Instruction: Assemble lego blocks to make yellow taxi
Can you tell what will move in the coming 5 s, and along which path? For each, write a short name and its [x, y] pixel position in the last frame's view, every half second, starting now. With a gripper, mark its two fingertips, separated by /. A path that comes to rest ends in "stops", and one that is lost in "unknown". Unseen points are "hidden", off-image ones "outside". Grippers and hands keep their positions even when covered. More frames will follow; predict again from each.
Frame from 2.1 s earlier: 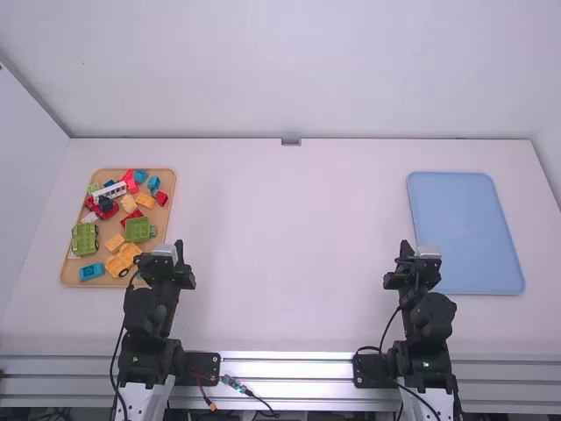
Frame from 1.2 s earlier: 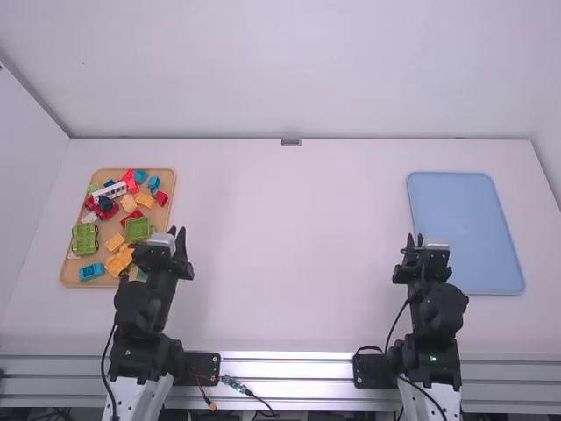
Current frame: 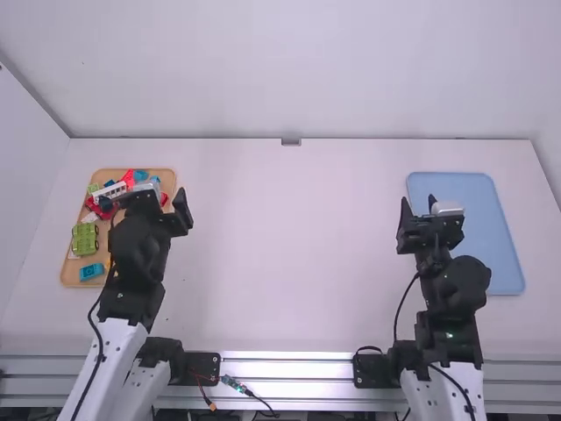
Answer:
robot's left gripper: [153, 197]/[183, 192] [143, 198]/[182, 188] [121, 203]/[159, 187] [103, 214]/[142, 197] [87, 232]/[123, 212] [72, 258]/[108, 237] [81, 247]/[119, 232] [83, 241]/[121, 234] [92, 248]/[126, 251] [92, 242]/[123, 254] [95, 240]/[121, 260]
robot's right gripper: [404, 195]/[429, 192] [396, 172]/[433, 168] [379, 179]/[421, 175] [374, 181]/[413, 177] [375, 177]/[415, 173] [376, 170]/[418, 165] [376, 173]/[417, 166] [376, 173]/[417, 167] [376, 173]/[417, 167] [375, 173]/[416, 167] [371, 174]/[411, 166]

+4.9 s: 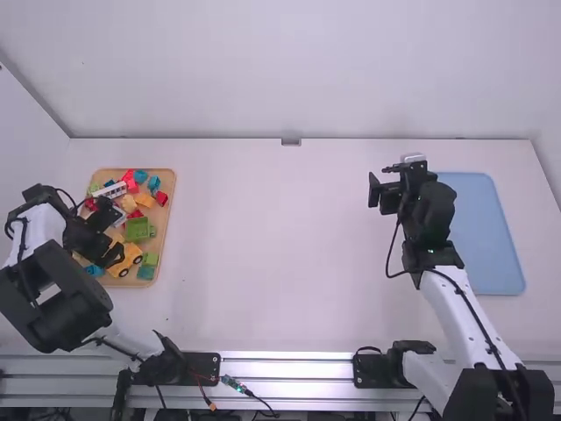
yellow wheeled car base: [124, 260] [124, 260] [124, 260] [124, 260] [124, 260] [124, 260] [124, 260] [124, 260] [124, 252] [125, 239] [146, 233]
green truck bed piece: [139, 230] [139, 230] [139, 230] [139, 230] [139, 230] [139, 230] [139, 230] [139, 230] [142, 228] [148, 225] [151, 224]
robot's left gripper: [95, 241]/[122, 259] [98, 239]/[120, 262] [97, 246]/[120, 268] [100, 249]/[122, 273] [96, 250]/[120, 272] [99, 253]/[122, 271] [101, 255]/[124, 274] [108, 256]/[130, 275] [112, 258]/[127, 271] [111, 256]/[126, 266] [122, 219]/[135, 229]

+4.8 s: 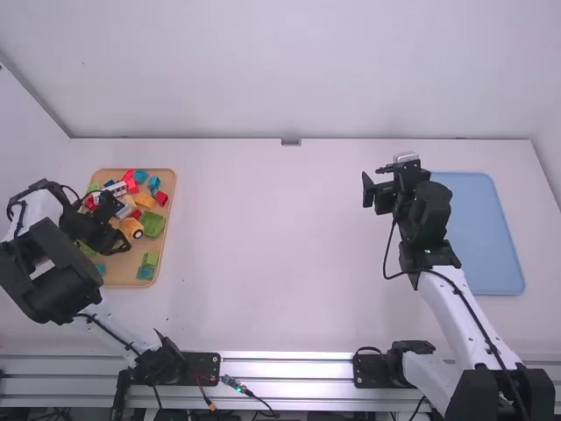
yellow wheeled car base: [125, 232] [178, 235] [230, 238] [282, 241] [283, 252] [283, 259] stops
robot's left gripper: [116, 239]/[129, 248] [163, 197]/[173, 211] [236, 198]/[238, 218] [274, 231]/[274, 251] [277, 245]/[279, 264] [266, 237]/[270, 269] [195, 175]/[222, 195] [100, 212]/[137, 200] [81, 230]/[118, 229] [93, 226]/[123, 238] [97, 233]/[124, 246]
robot's right gripper: [364, 173]/[404, 164] [364, 173]/[404, 164] [374, 175]/[415, 169] [382, 182]/[421, 178] [383, 185]/[425, 179] [383, 187]/[424, 180] [383, 184]/[424, 178] [383, 183]/[424, 177] [380, 181]/[421, 174] [368, 184]/[408, 173] [376, 183]/[417, 174]

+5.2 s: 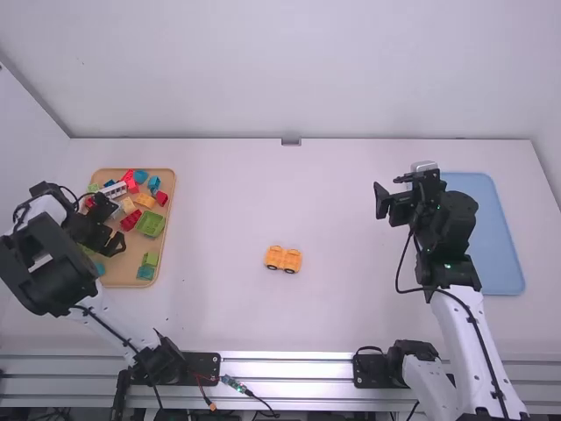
yellow lego block: [113, 241] [113, 241] [113, 241] [113, 241] [113, 241] [113, 241] [113, 240] [124, 227] [150, 199] [175, 171] [247, 199]
robot's left gripper: [97, 235]/[124, 248] [98, 231]/[124, 246] [104, 235]/[123, 246] [102, 242]/[118, 251] [105, 241]/[116, 247] [106, 242]/[117, 248] [105, 246]/[112, 249] [106, 243]/[115, 247] [108, 212]/[115, 214] [171, 178]/[177, 182] [240, 199]/[244, 207]
robot's right gripper: [376, 183]/[417, 174] [375, 186]/[415, 177] [375, 186]/[415, 176] [375, 185]/[415, 176] [375, 185]/[415, 176] [375, 186]/[415, 176] [375, 186]/[415, 176] [375, 185]/[415, 176] [373, 185]/[413, 174] [359, 187]/[397, 172] [340, 202]/[371, 181]

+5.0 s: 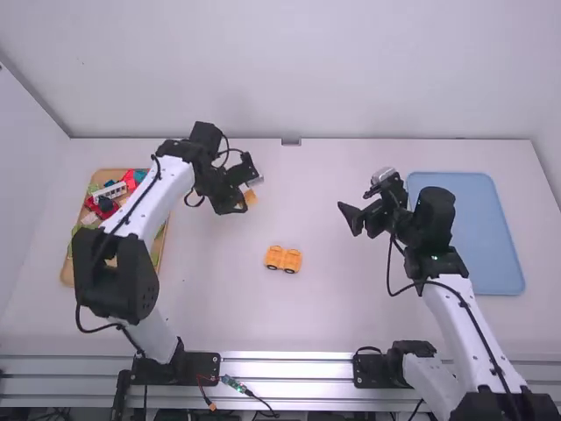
yellow lego block: [247, 199] [275, 227] [281, 235] [294, 241] [295, 237] [293, 237] [293, 236] [293, 236] [293, 237] [300, 232] [309, 227]
robot's left gripper: [240, 199]/[244, 207] [272, 226]/[273, 236] [280, 237]/[281, 247] [293, 240]/[292, 251] [292, 235]/[293, 246] [291, 236]/[292, 247] [289, 235]/[291, 246] [290, 235]/[290, 246] [290, 235]/[291, 245] [294, 232]/[294, 243] [309, 223]/[309, 235]
robot's right gripper: [340, 202]/[371, 181] [305, 238]/[313, 204] [291, 259]/[289, 222] [292, 256]/[289, 222] [294, 250]/[293, 222] [292, 253]/[292, 221] [294, 250]/[293, 222] [295, 247]/[295, 227] [295, 246]/[295, 227] [299, 247]/[298, 224] [311, 241]/[310, 219]

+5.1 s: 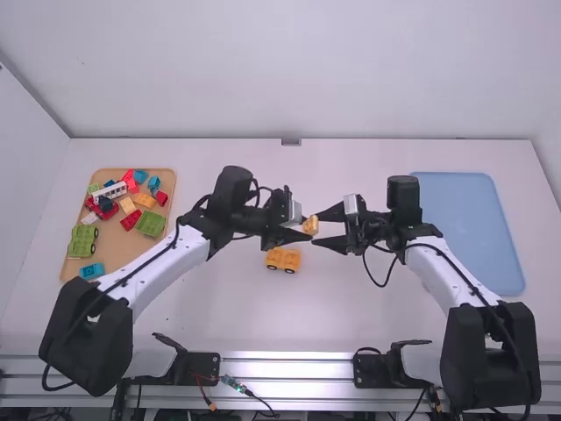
yellow lego block: [310, 225] [312, 227] [312, 228] [314, 225] [316, 222] [317, 220] hidden hidden hidden [244, 256] [244, 260]
robot's left gripper: [310, 223]/[311, 234] [314, 225]/[314, 237] [313, 226]/[314, 238] [310, 212]/[314, 251] [271, 208]/[288, 236] [221, 182]/[249, 202] [184, 188]/[216, 199] [151, 194]/[187, 197] [145, 198]/[181, 199] [146, 198]/[181, 199] [163, 192]/[195, 202]
robot's right gripper: [312, 241]/[311, 219] [312, 238]/[311, 223] [312, 236]/[311, 225] [309, 231]/[308, 220] [310, 220]/[314, 213] [317, 232]/[323, 223] [289, 233]/[292, 224] [250, 255]/[250, 246] [248, 253]/[248, 242] [246, 256]/[245, 244] [256, 240]/[261, 208]

